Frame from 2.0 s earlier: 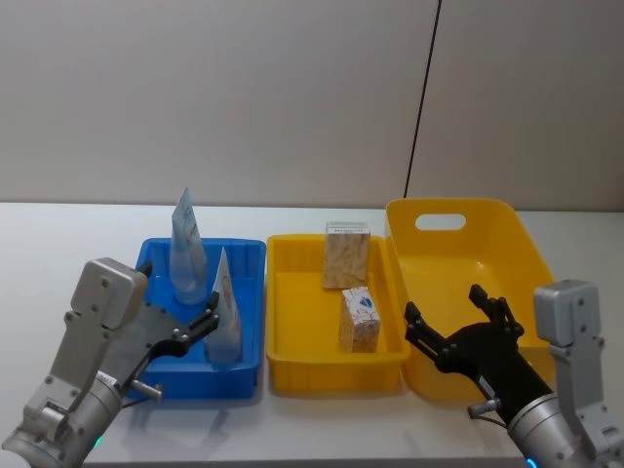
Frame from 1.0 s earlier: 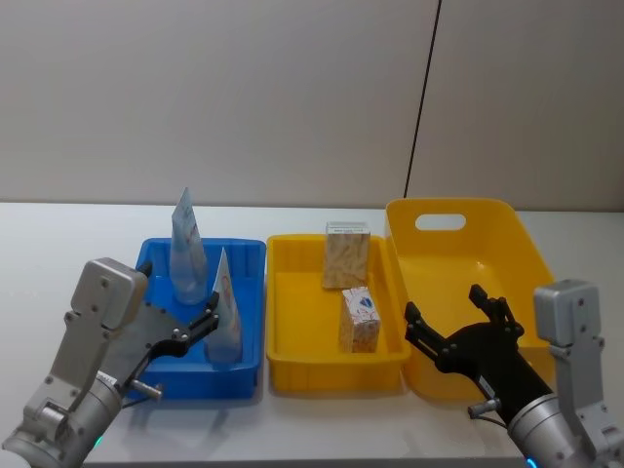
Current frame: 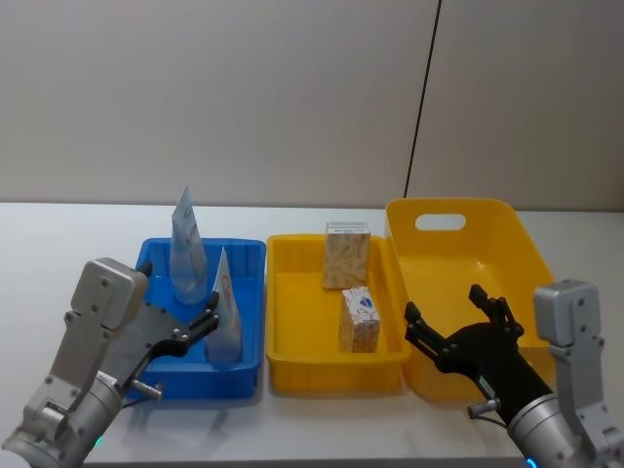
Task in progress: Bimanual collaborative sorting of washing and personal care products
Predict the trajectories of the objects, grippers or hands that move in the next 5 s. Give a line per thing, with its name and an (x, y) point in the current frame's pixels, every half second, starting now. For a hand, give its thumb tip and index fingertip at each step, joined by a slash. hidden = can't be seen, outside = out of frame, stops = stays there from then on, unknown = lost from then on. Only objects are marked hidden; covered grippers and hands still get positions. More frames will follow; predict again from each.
hand on the left: outside outside outside outside (284, 192)/(293, 172) (356, 253)/(380, 227) outside outside outside outside outside

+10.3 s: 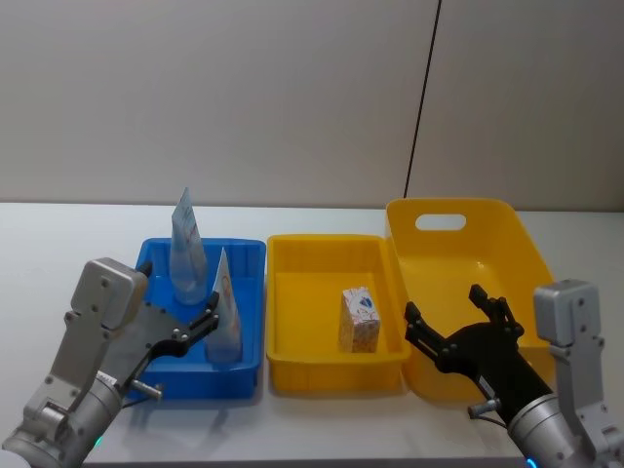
beige soap box: hidden hidden hidden hidden hidden (331, 232) (346, 273) (350, 277) stops
pale refill pouch with red logo: (223, 311) (223, 311) (223, 311) (223, 311) (223, 311) (223, 311) (223, 311) (223, 311) (223, 311) (217, 310) (207, 308)
hand on the left: outside outside outside outside outside (312, 216)/(352, 223) (328, 269)/(364, 270) (328, 270)/(374, 281) (326, 254)/(379, 276) (260, 242)/(282, 247) (192, 262)/(212, 278)

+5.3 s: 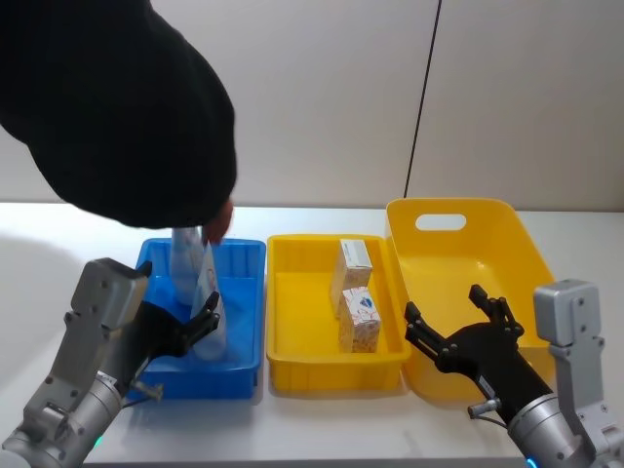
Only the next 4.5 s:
beige soap box: (351, 278) (351, 278) (351, 278) (351, 278) (351, 278) (351, 278) (337, 278) stops
patterned soap box with blue logo: (361, 319) (361, 319) (361, 319) (360, 319) (353, 319) (343, 320) stops
pale blue refill pouch: (188, 251) (209, 257) stops
pale refill pouch with red logo: (208, 307) (208, 307) (199, 307) (193, 306) stops
hand on the left: (195, 232)/(214, 242) (199, 239)/(215, 258) (181, 266)/(202, 291) (237, 296)/(267, 317) (331, 309)/(379, 323) (331, 276)/(386, 290) (321, 272)/(361, 290) (309, 185)/(334, 162) outside outside

